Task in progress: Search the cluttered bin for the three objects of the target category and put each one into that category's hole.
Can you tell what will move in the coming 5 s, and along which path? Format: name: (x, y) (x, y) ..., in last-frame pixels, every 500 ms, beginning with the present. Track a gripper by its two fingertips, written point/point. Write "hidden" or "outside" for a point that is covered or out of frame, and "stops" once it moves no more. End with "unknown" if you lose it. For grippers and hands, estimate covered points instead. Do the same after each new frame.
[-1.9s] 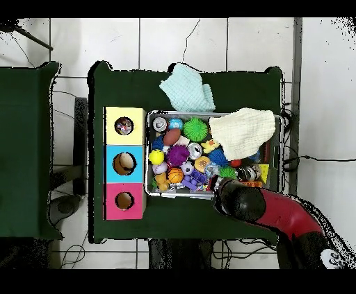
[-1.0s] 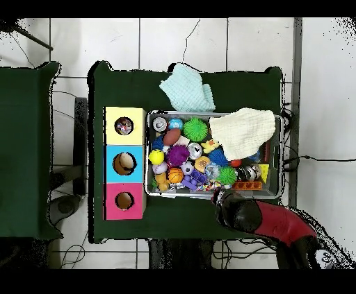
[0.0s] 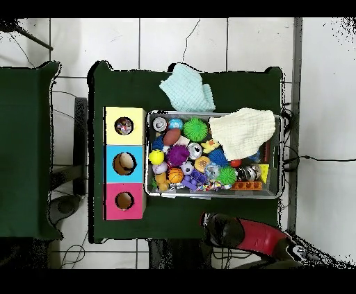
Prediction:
gripper: (201, 216)/(210, 219) (199, 222)/(208, 225) (203, 220)/(212, 223) (209, 215)/(219, 218) (210, 215)/(219, 218) (208, 214)/(217, 217) (210, 207)/(220, 209) (213, 202)/(223, 205) (215, 200)/(225, 202) (218, 199)/(228, 202) (221, 199)/(231, 202)

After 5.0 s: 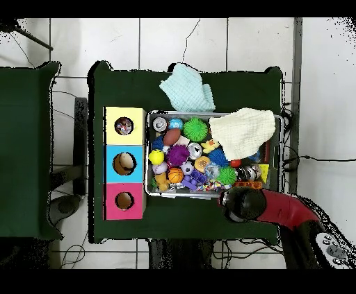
gripper: (222, 199)/(231, 202) (222, 198)/(232, 201) (220, 195)/(230, 199) (219, 187)/(229, 191) (220, 180)/(230, 184) (221, 178)/(231, 181) (214, 182)/(224, 185) (212, 181)/(221, 184) (213, 183)/(222, 185) (214, 183)/(221, 186) (217, 184)/(217, 184)

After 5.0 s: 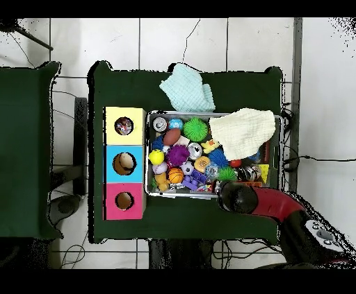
colorful snack wrapper: (214, 187) (212, 187) (208, 188) (202, 191) (199, 192) (197, 193) (196, 194) (193, 190) (187, 186) (186, 184) (176, 182)
green spiky ball: (227, 175) (226, 176) (222, 179) (219, 181) (218, 182) (216, 184) (214, 186) (212, 182) (208, 176) (208, 174) (199, 169)
clear bluish ball: (212, 170) (212, 170) (211, 170) (208, 165) stops
gripper: (217, 184)/(217, 184) (215, 185)/(215, 185) (214, 187)/(214, 187) (212, 189)/(212, 189) (212, 191)/(212, 191) (211, 192)/(211, 192) (208, 195)/(208, 195) (207, 189)/(207, 189) (203, 183)/(203, 183) (203, 181)/(203, 181) (195, 179)/(195, 179)

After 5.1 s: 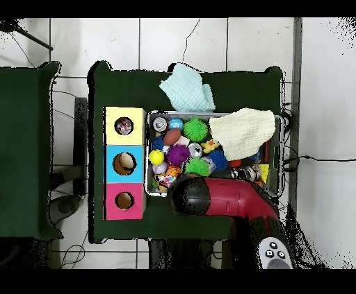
colorful snack wrapper: (173, 182) (159, 183) (164, 187) (165, 188) (158, 188) (151, 187) hidden hidden hidden hidden hidden
green spiky ball: (197, 168) (182, 168) (189, 174) (188, 179) (180, 182) (168, 183) (162, 184) hidden hidden hidden hidden
gripper: (192, 179)/(192, 179) (180, 179)/(180, 179) (186, 185)/(186, 185) (185, 188)/(185, 188) (177, 191)/(177, 191) (162, 192)/(162, 192) (156, 193)/(156, 193) (156, 191)/(156, 191) (155, 192)/(155, 192) (156, 189)/(156, 189) (157, 179)/(157, 179)

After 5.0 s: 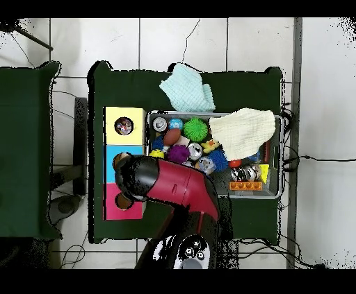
colorful snack wrapper: hidden hidden hidden (149, 170) (150, 167) (149, 158) (147, 154) (147, 151) (148, 151) (149, 150) (150, 147)
gripper: (157, 179)/(157, 179) (156, 174)/(156, 174) (156, 167)/(156, 167) (158, 164)/(158, 164) (158, 157)/(158, 157) (158, 147)/(158, 147) (157, 144)/(157, 144) (157, 143)/(157, 143) (157, 143)/(157, 143) (157, 140)/(157, 140) (159, 135)/(159, 135)

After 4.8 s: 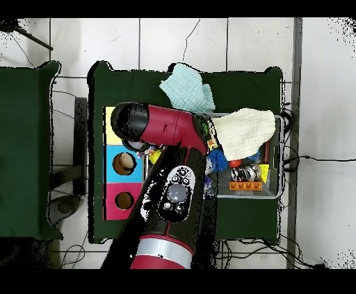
colorful snack wrapper: (150, 148) (151, 146) (154, 145) (156, 143) (156, 143) (156, 143) (157, 144) hidden hidden (155, 154) (155, 154)
gripper: (158, 136)/(158, 136) (161, 135)/(161, 135) (157, 132)/(166, 137) (156, 131)/(166, 137) (156, 129)/(166, 136) (156, 124)/(166, 130) (157, 131)/(166, 137) (154, 146)/(163, 152) (147, 156)/(156, 162) (148, 164)/(148, 164) (148, 164)/(148, 164)

